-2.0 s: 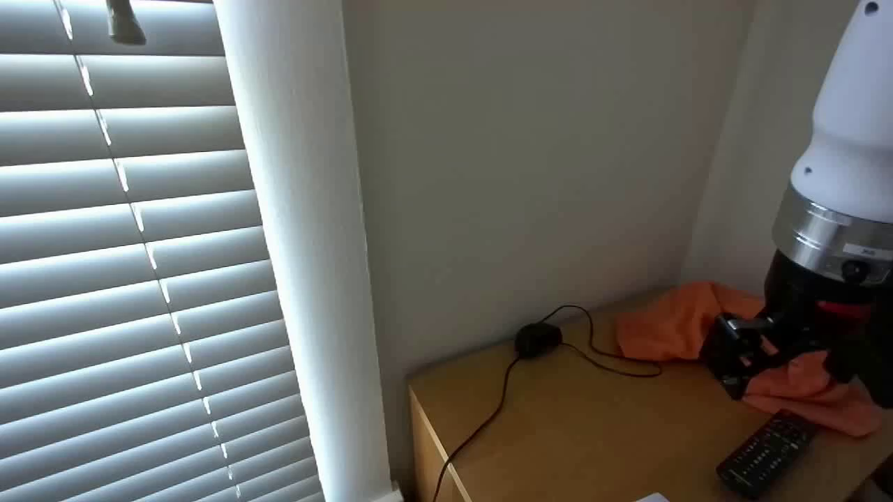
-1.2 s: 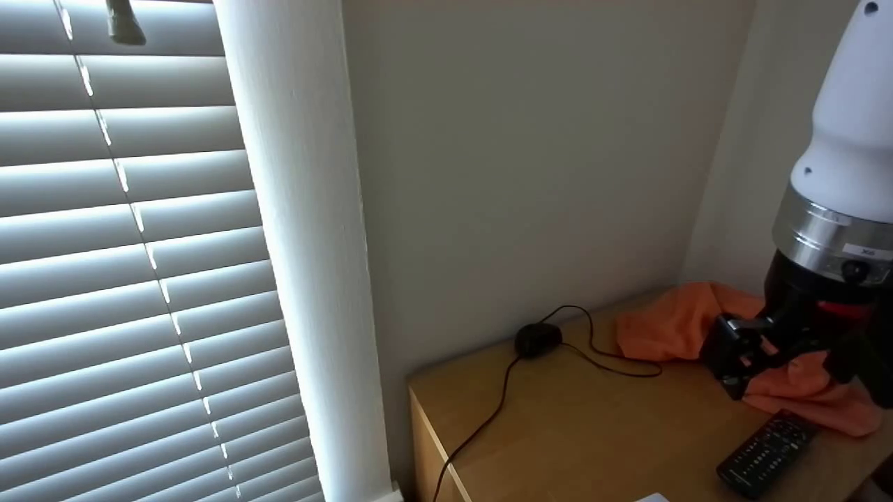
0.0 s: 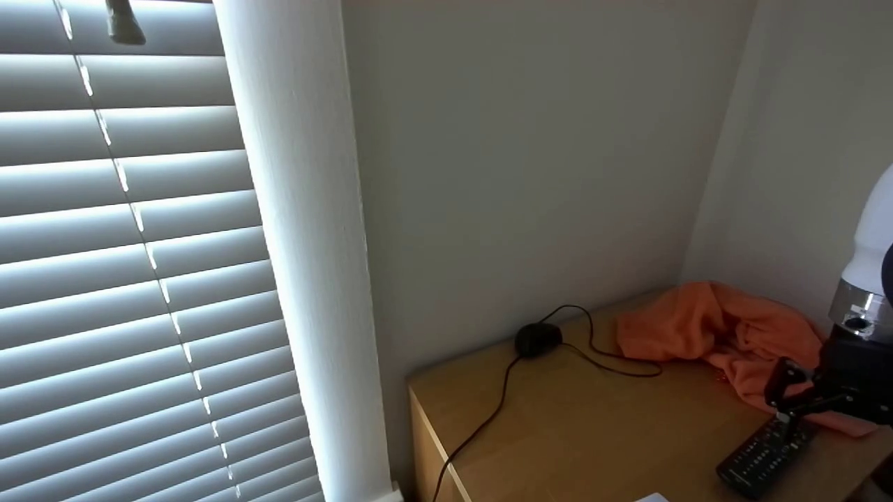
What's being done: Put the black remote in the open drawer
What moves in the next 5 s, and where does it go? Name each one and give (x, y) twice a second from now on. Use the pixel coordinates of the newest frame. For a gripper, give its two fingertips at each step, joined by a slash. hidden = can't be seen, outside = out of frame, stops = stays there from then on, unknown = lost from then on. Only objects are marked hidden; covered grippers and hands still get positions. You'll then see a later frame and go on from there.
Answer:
black remote: (766, 453) (766, 453) (766, 453) (766, 453) (766, 453) (760, 449) (779, 459) (833, 487) hidden hidden hidden
black robot gripper: (787, 441)/(890, 455) (775, 427)/(872, 463) (758, 416)/(851, 459) (726, 421)/(807, 463) (718, 435)/(792, 476) (735, 437)/(775, 466) (756, 443)/(796, 473) (806, 473)/(850, 501) outside outside outside

